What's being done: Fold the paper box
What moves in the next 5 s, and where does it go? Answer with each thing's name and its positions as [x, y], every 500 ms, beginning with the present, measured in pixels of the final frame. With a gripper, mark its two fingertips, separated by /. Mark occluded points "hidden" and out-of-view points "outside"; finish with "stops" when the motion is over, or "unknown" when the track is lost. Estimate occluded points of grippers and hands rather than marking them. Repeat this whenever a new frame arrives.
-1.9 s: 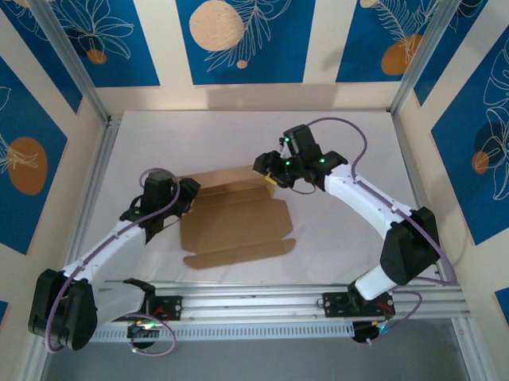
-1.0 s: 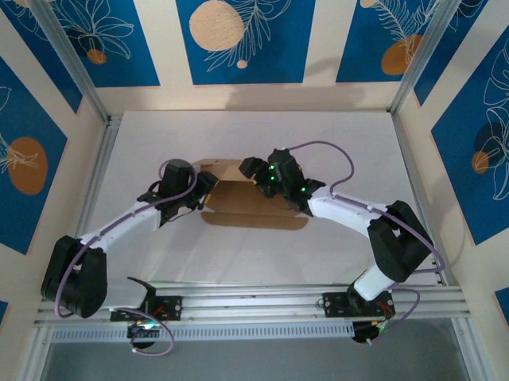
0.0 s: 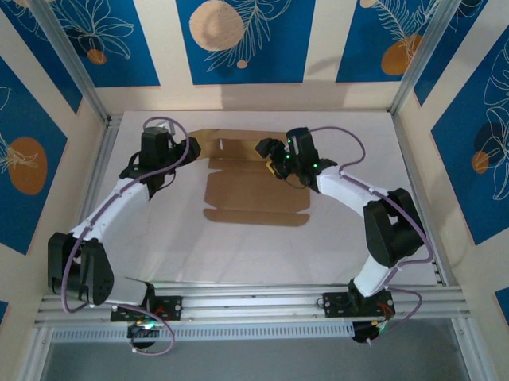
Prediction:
brown cardboard box: [254, 176] [254, 176] [256, 172] [258, 171] [259, 171] [260, 169] [262, 163] [262, 164] [262, 164] [263, 163] [268, 163]
robot's left gripper: [180, 150]/[195, 144] [178, 157]/[191, 150] [176, 161]/[189, 154] [175, 163]/[188, 155] [174, 165]/[187, 157] [175, 160]/[187, 151] stops
robot's right gripper: [256, 149]/[267, 163] [260, 134]/[263, 145] [276, 136]/[276, 140] [284, 144]/[285, 145] [274, 136]/[277, 152] [267, 136]/[268, 147] [267, 132]/[267, 139] [262, 134]/[262, 143] [263, 117]/[263, 129] [264, 125]/[264, 135] [268, 119]/[267, 122]

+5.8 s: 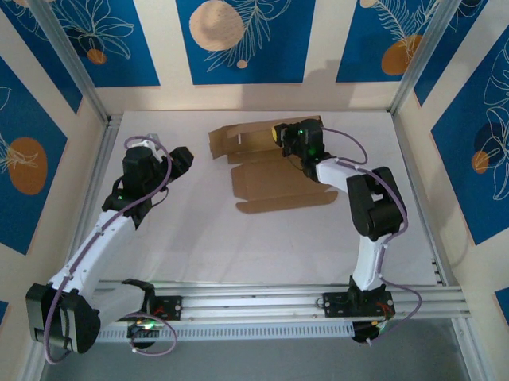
brown cardboard box: [276, 164] [275, 169] [275, 175] [274, 181] [274, 180] stops
robot's left gripper: [176, 160]/[188, 152] [176, 160]/[188, 152] [176, 162]/[188, 153] [183, 166]/[195, 158] [189, 165]/[201, 158] [187, 163]/[199, 156] [197, 165]/[209, 157] [221, 151]/[231, 142] [231, 148]/[240, 139] [238, 145]/[242, 140] [239, 146]/[241, 142]
robot's right gripper: [273, 128]/[273, 129] [272, 146]/[273, 152] [267, 143]/[269, 156] [256, 147]/[256, 151] [252, 144]/[254, 155] [258, 137]/[259, 146] [261, 142]/[261, 142] [260, 141]/[260, 141] [257, 142]/[257, 143] [255, 142]/[255, 144] [273, 133]/[274, 146]

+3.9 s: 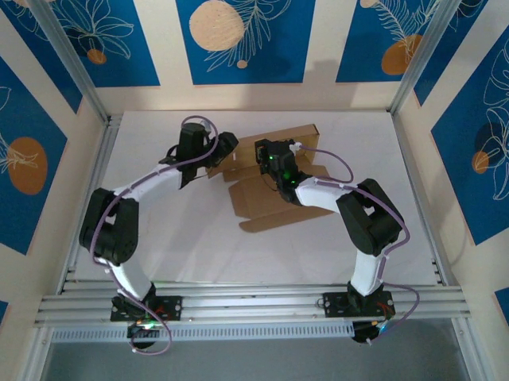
brown cardboard box: [272, 177] [272, 177] [273, 177] [274, 175] [274, 175] [274, 184] [284, 192] [285, 192] [281, 192] [277, 193] [278, 199]
robot's left gripper: [229, 151]/[238, 141] [237, 145]/[242, 139] [239, 146]/[241, 142] [239, 146]/[241, 143] [239, 146]/[242, 143] [236, 146]/[244, 138] [212, 165]/[223, 158] [225, 192]/[238, 186] [232, 185]/[244, 179] [238, 178]/[250, 174] [242, 186]/[254, 182]
robot's right gripper: [258, 142]/[258, 142] [255, 143]/[255, 144] [264, 139]/[265, 151] [281, 123]/[284, 137] [277, 129]/[279, 135] [279, 137]/[279, 139] [291, 146]/[291, 147] [293, 142]/[293, 143] [289, 142]/[289, 143] [285, 143]/[285, 144] [286, 152]/[286, 153]

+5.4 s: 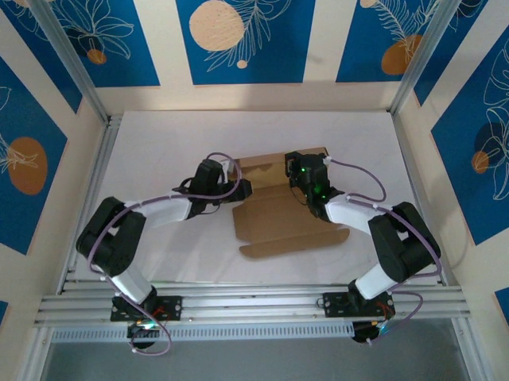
brown cardboard box: [282, 202] [282, 202] [282, 202] [291, 204] [291, 204] [293, 205] [293, 205] [293, 206] [291, 205] [287, 205] [284, 206]
robot's left gripper: [239, 191]/[252, 188] [209, 162]/[223, 162] [196, 191]/[208, 186] [218, 195]/[230, 192] [231, 191]/[241, 185] [233, 191]/[244, 188] [233, 192]/[246, 193] [236, 191]/[249, 193] [237, 187]/[252, 191] [239, 189]/[255, 194] [236, 183]/[244, 186]

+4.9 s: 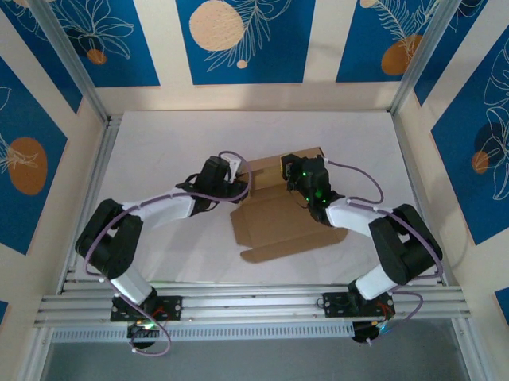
brown cardboard box: [285, 205] [282, 210] [280, 215] [278, 217] [278, 217] [277, 216] [276, 216] [270, 217] [267, 217] [267, 215] [270, 213]
robot's left gripper: [237, 184]/[247, 187] [233, 175]/[238, 177] [244, 176]/[248, 179] [250, 172]/[254, 176] [247, 170]/[254, 175] [245, 171]/[251, 175] [248, 172]/[252, 175] [250, 172]/[251, 173] [248, 171]/[249, 172] [246, 169]/[247, 170] [244, 171]/[251, 174]
robot's right gripper: [282, 157]/[282, 158] [274, 164]/[276, 176] [274, 150]/[277, 154] [267, 161]/[268, 161] [266, 165]/[266, 166] [267, 168]/[267, 168] [265, 168]/[266, 169] [273, 150]/[278, 154] [264, 168]/[269, 172] [261, 165]/[265, 169] [269, 144]/[276, 150]

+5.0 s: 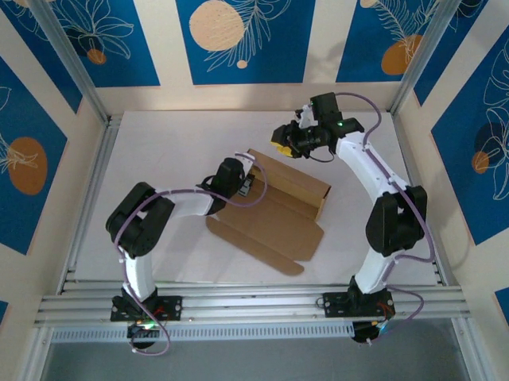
brown cardboard box: [270, 213] [270, 213] [270, 214] [270, 214] [270, 213] [277, 203] [283, 190] [277, 187] [270, 184] [266, 182] [266, 181]
robot's left gripper: [244, 171]/[251, 175] [233, 165]/[249, 172] [216, 164]/[233, 168] [212, 169]/[228, 172] [204, 170]/[220, 171] [185, 154]/[204, 154] [177, 144]/[197, 143] [236, 195]/[247, 192] [235, 153]/[245, 147] [197, 158]/[210, 152] [195, 182]/[209, 178]
robot's right gripper: [270, 143]/[277, 149] [267, 151]/[270, 153] [263, 169]/[265, 170] [264, 161]/[268, 164] [266, 163]/[270, 164] [290, 151]/[293, 153] [306, 176]/[310, 181] [311, 196]/[317, 203] [288, 208]/[299, 218] [291, 174]/[306, 174] [295, 165]/[311, 159]

